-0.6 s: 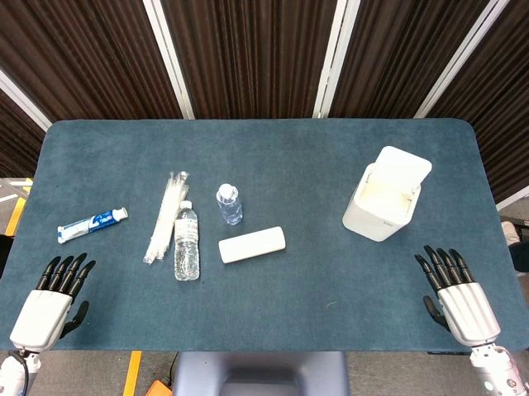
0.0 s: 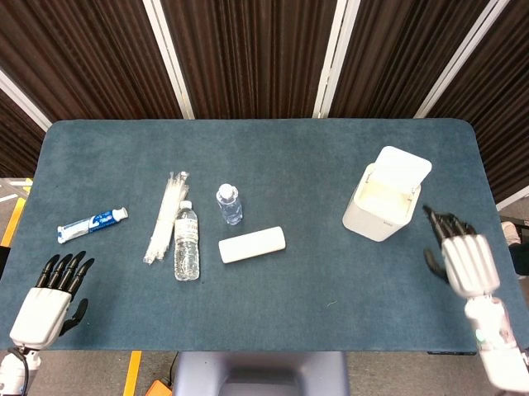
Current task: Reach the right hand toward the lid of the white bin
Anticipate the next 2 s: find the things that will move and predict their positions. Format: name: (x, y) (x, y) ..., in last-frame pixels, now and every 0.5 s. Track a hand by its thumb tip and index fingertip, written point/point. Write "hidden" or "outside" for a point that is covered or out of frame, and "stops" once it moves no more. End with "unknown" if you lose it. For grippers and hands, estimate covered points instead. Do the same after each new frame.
white bin lid: (400, 170) (398, 171) (395, 173) (390, 189) (389, 193)
right robot hand: (427, 250)/(425, 206) (427, 195)/(427, 154) (412, 185)/(410, 154) (403, 223)/(395, 194) (406, 235)/(390, 191)

